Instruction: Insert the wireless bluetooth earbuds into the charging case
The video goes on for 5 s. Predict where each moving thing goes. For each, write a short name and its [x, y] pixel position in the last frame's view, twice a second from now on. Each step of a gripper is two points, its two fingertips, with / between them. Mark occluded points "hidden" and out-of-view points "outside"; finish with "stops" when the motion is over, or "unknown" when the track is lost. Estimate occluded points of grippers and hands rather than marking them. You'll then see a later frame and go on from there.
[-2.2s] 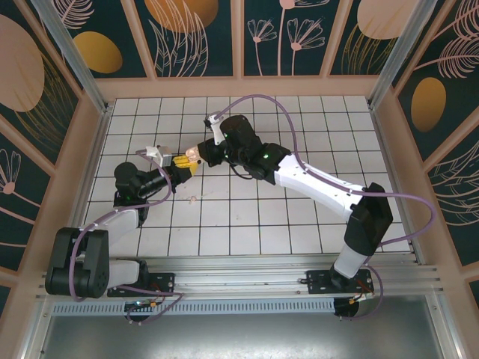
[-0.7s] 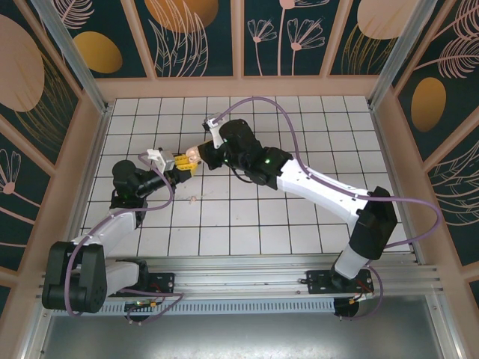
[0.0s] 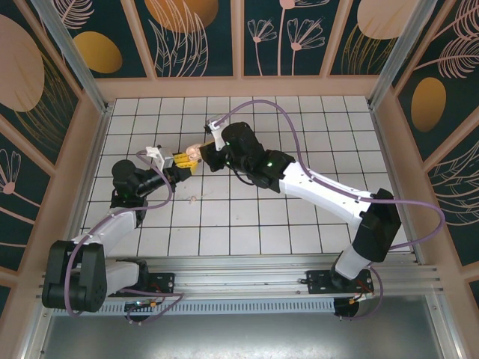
robot's right gripper: [203, 148]/[206, 147] [202, 149]/[207, 146] [196, 154]/[207, 147] [213, 139]/[222, 136] [208, 146]/[212, 145] [206, 146]/[208, 146] [204, 148]/[206, 148] [200, 149]/[201, 149] [205, 142]/[210, 141] stops

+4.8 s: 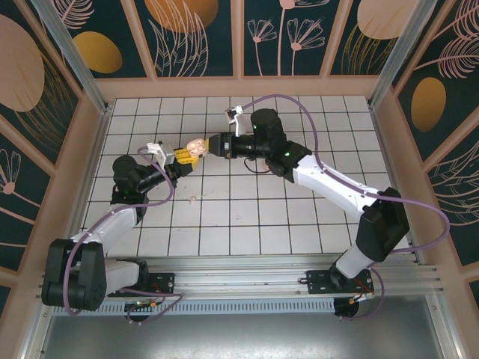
pink charging case: [197, 147] [196, 147] [196, 147] [189, 142] [173, 139] [159, 141] stops
pink earbud: [192, 199] [192, 199] [192, 199] [192, 199] [192, 199] [192, 199] [192, 199] [192, 199] [192, 199] [205, 203] [221, 208]
pink earbud: [195, 150] [195, 150] [195, 150] [186, 144] [170, 140] [156, 142] stops
robot's left gripper: [195, 154]/[197, 157] [194, 153]/[196, 156] [196, 153]/[197, 157] [193, 151]/[195, 153] [171, 144]/[173, 145] [159, 147]/[162, 147] stops
robot's right gripper: [205, 144]/[209, 144] [203, 146]/[205, 146] [199, 150]/[203, 150] [204, 146]/[209, 146] [191, 169]/[198, 167] [184, 184]/[192, 182] [189, 194]/[197, 194] [192, 198]/[199, 198] [194, 198]/[199, 199] [206, 202]/[210, 202] [234, 211]/[238, 209]

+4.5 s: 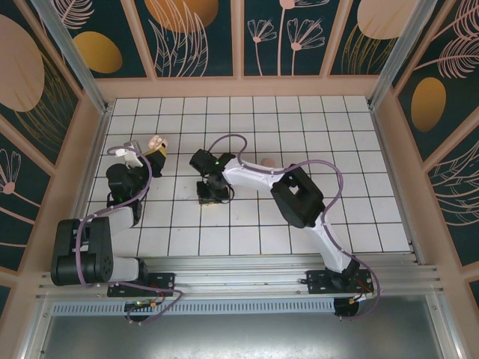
pink charging case: [157, 143] [158, 143] [158, 144] [159, 144] [159, 144] [159, 144] [160, 145] [170, 145] [187, 151] [192, 156] [192, 156]
pink earbud: [205, 203] [221, 208] [237, 212] [243, 214] [243, 213] [243, 213] [243, 214] [243, 213] hidden hidden hidden
pink earbud: [154, 144] [155, 144] [155, 145] [156, 145] [156, 145] [156, 145] [157, 145] [167, 147] [185, 154] hidden hidden
robot's left gripper: [159, 150]/[161, 149] [160, 150]/[162, 150] [160, 151]/[163, 150] [160, 151]/[162, 150] [160, 151]/[163, 150] [160, 151]/[163, 150] [160, 151]/[163, 150] [169, 151]/[171, 151] [186, 158]/[187, 160] [190, 163]/[191, 166] [190, 162]/[191, 165]
robot's right gripper: [205, 202]/[210, 202] [233, 211]/[238, 209] [243, 214]/[249, 210] [243, 204]/[253, 203] [241, 207]/[250, 209] [242, 211]/[250, 212] [243, 213]/[249, 214] [241, 197]/[245, 198] [218, 148]/[221, 147] [189, 148]/[193, 146] [189, 151]/[192, 150]

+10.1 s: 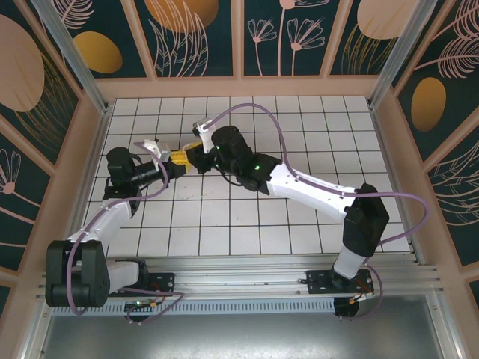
robot's right gripper: [188, 151]/[191, 149] [187, 153]/[190, 152] [187, 155]/[192, 152] [184, 158]/[192, 152] [183, 157]/[192, 151] [193, 151]/[202, 146] [246, 157]/[255, 158] [251, 169]/[259, 171] [248, 171]/[255, 173] [244, 167]/[251, 170] [244, 165]/[251, 167]

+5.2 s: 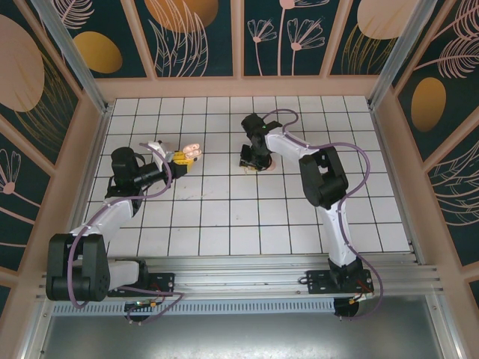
pink charging case: [192, 151] [195, 153] [198, 154] [201, 154] [206, 152] [205, 146] [205, 143] stops
pink earbud: [190, 154] [193, 156] [195, 157] [199, 157] [204, 156] hidden hidden hidden hidden hidden hidden
robot's left gripper: [190, 157]/[191, 160] [190, 158]/[192, 161] [190, 158]/[192, 161] [200, 161]/[202, 164] [203, 156]/[204, 159] [204, 150]/[206, 153] [204, 149]/[205, 152] [204, 149]/[205, 152] stops
robot's right gripper: [245, 167]/[252, 168] [246, 168]/[251, 169] [249, 169]/[253, 170] [238, 141]/[242, 142] [217, 140]/[220, 139] [207, 138]/[210, 137] [203, 140]/[206, 139] stops

